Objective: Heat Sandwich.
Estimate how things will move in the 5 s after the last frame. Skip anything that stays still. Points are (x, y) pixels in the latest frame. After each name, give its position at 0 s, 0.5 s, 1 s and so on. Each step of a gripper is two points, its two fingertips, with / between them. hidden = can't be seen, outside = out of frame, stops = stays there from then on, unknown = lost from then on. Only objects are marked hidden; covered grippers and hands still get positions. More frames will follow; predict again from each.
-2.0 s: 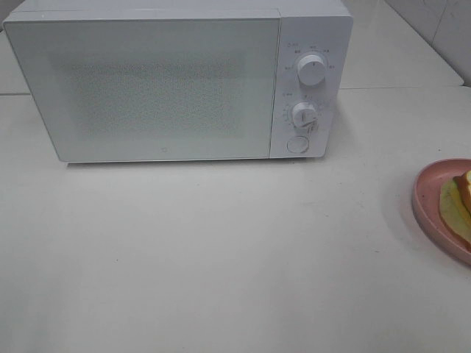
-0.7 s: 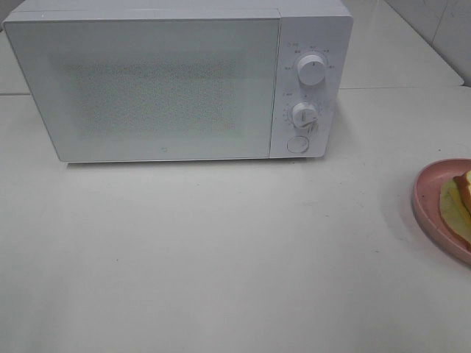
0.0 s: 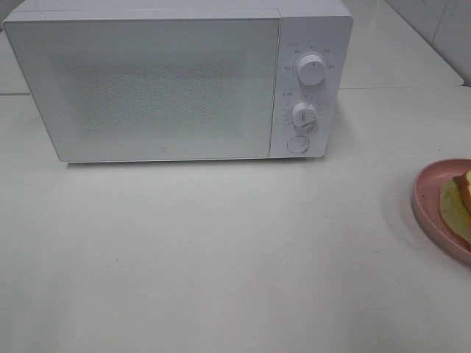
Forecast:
black robot gripper: outside outside outside outside (421, 138)/(425, 138) (363, 157)/(367, 157) (332, 161)/(336, 161) (331, 162)/(335, 163) (332, 164)/(334, 166) (331, 166)/(331, 171) (325, 167)/(325, 171)

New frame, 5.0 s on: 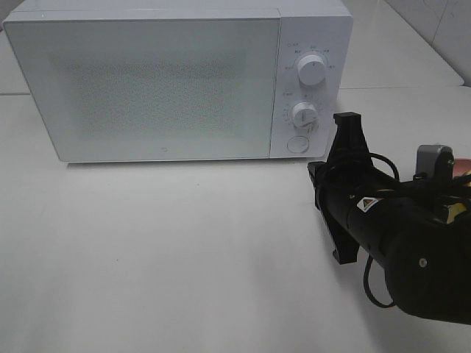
white microwave door: (151, 90) (151, 90) (151, 90) (151, 90) (151, 90) (151, 90) (151, 90) (151, 90) (151, 90) (143, 101) (107, 142)
black robot gripper: (325, 167)/(325, 171) (314, 163)/(314, 168) (308, 153)/(308, 157) (301, 145)/(301, 149) (298, 143)/(298, 147) (302, 142)/(302, 146) (300, 144)/(300, 148) (299, 143)/(299, 147) (297, 142)/(297, 146) stops

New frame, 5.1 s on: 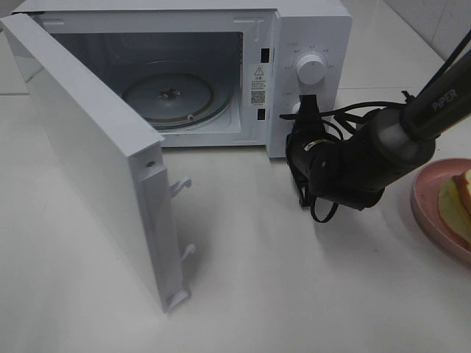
white microwave door: (99, 151) (89, 158) (79, 165) stops
black robot gripper: (295, 141)/(295, 145) (296, 140)/(296, 144) (296, 139)/(296, 143) (301, 140)/(301, 143) (304, 147)/(307, 150) (330, 177)/(334, 178) (386, 204)/(417, 196) (394, 212)/(444, 194) (390, 221)/(454, 196) (390, 227)/(456, 207) (393, 239)/(456, 222)

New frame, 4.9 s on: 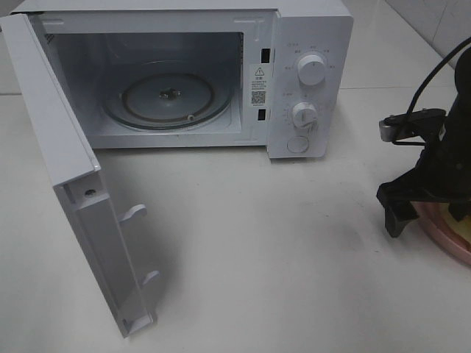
pink plate with sandwich: (462, 210) (462, 210) (462, 210) (464, 211) (465, 212) (469, 211) (470, 207) (466, 207) (452, 212) (445, 211) (436, 198)
black robot gripper: (394, 237)/(458, 220) (389, 246)/(450, 229) (408, 242)/(438, 228) (420, 238)/(435, 227) (428, 236)/(435, 227) (443, 236)/(450, 226) (450, 232)/(456, 223) (426, 245)/(433, 235) (419, 257)/(425, 246) (423, 252)/(426, 242) (424, 246)/(426, 236)

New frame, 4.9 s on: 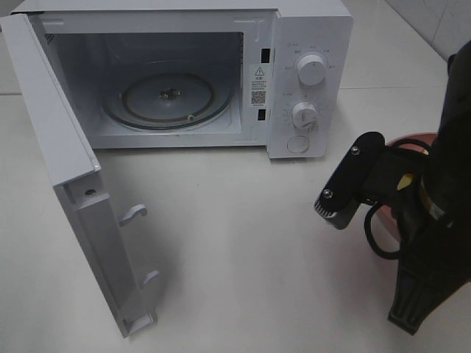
pink plate with sandwich: (440, 200) (415, 190) (379, 182) (354, 170) (329, 159) (307, 161) (285, 164) (264, 164) (245, 159) (227, 153) (195, 143)
black robot gripper: (426, 248)/(428, 238) (414, 238)/(416, 228) (394, 229)/(395, 219) (379, 219)/(380, 209) (364, 209)/(364, 199) (350, 207)/(351, 197) (336, 206)/(337, 195) (321, 203)/(322, 193) (302, 195)/(302, 185) (282, 188)/(283, 178) (244, 176)/(244, 166)

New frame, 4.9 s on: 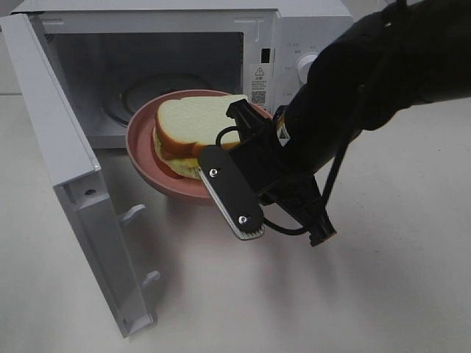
pink plate with sandwich: (197, 145) (184, 135) (171, 124) (160, 113) (155, 101) (150, 88) (147, 81) (153, 84) (163, 85) (162, 94) (162, 95)
black robot gripper: (247, 178)/(248, 168) (229, 167)/(230, 158) (211, 155)/(211, 147) (194, 142)/(195, 134) (179, 129)/(179, 121) (165, 118)/(166, 109) (159, 112)/(160, 104) (162, 115)/(163, 107) (169, 118)/(170, 110) (168, 124)/(169, 111) (169, 128)/(169, 101)

